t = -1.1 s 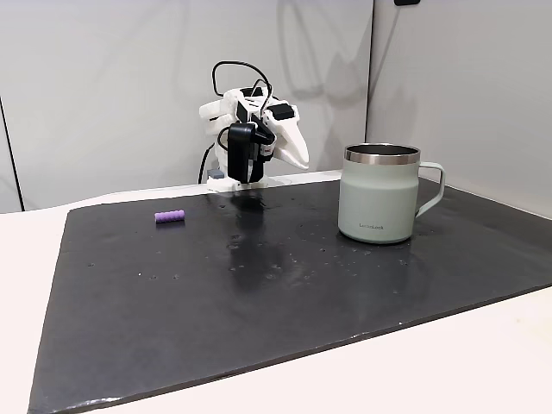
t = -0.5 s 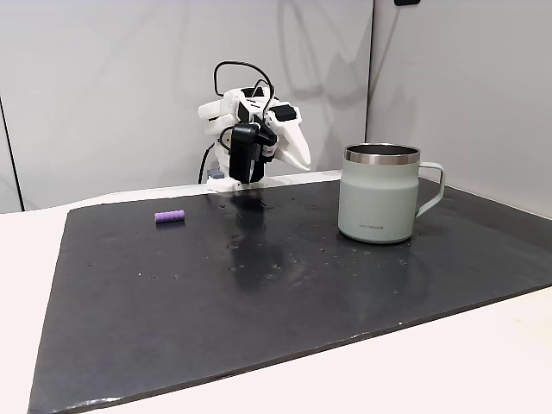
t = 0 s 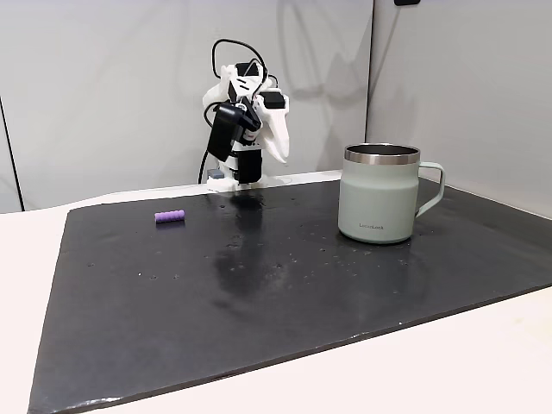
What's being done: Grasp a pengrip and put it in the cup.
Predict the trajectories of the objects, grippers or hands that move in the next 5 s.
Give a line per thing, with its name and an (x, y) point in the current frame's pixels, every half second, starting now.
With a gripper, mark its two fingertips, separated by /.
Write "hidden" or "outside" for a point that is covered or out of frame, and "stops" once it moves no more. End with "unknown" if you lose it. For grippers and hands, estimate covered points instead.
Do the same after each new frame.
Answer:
purple pen grip: (170, 216) (170, 216) (170, 216) (170, 216) (170, 216) (170, 216) (170, 216) (170, 216) (169, 212) (181, 175) (203, 143)
white robot gripper: (286, 158)/(284, 162) (259, 112)/(257, 118) (214, 100)/(214, 105) (171, 133)/(174, 130) (168, 157)/(171, 153) (166, 181)/(168, 175) (174, 207)/(176, 198) (174, 221)/(174, 211) (172, 216)/(172, 212) (184, 178)/(185, 176) (206, 146)/(206, 145)

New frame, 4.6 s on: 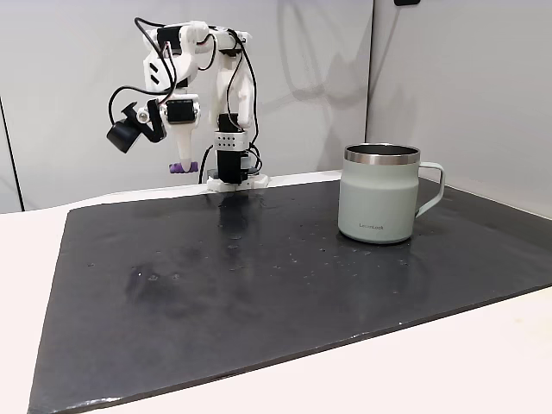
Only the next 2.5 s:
purple pen grip: (184, 167) (208, 137) (233, 107) (275, 87) (341, 89) (375, 95)
white robot gripper: (186, 171)/(187, 168) (211, 140)/(211, 139) (236, 108)/(234, 109) (279, 88)/(275, 90) (346, 89)/(338, 91) (383, 94)/(369, 95)

